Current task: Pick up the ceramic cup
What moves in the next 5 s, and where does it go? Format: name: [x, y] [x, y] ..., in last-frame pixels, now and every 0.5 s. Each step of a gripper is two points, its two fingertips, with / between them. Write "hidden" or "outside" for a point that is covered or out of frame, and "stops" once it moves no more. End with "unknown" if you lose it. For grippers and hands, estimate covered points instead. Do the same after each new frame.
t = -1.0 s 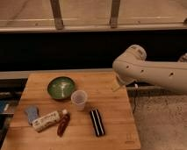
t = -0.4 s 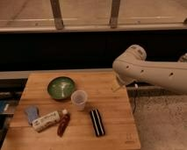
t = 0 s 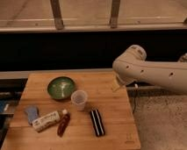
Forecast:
translucent plastic cup: [79, 100] [79, 100] [79, 100] [79, 100] [79, 100] [79, 100] [79, 100] [79, 100] [81, 100] [88, 100] [92, 100]
robot's right gripper: [113, 91]/[131, 79] [113, 91]/[131, 79] [113, 91]/[131, 79] [102, 95]/[119, 81] [84, 96]/[100, 81] [77, 93]/[94, 78] [76, 97]/[91, 83] [75, 102]/[89, 90] [76, 101]/[91, 90] [78, 98]/[93, 87] [79, 97]/[94, 86]

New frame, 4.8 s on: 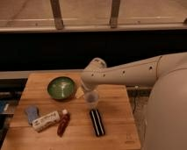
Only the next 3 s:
translucent plastic cup: [91, 100] [92, 100] [92, 100] [91, 100] [86, 102] [82, 94] [79, 89]
robot's right gripper: [78, 98]/[93, 86] [83, 95]/[99, 84] [88, 95]/[104, 86] [91, 99]/[103, 93] [90, 99]/[92, 97] [88, 93]/[89, 92] [84, 83]/[85, 82]

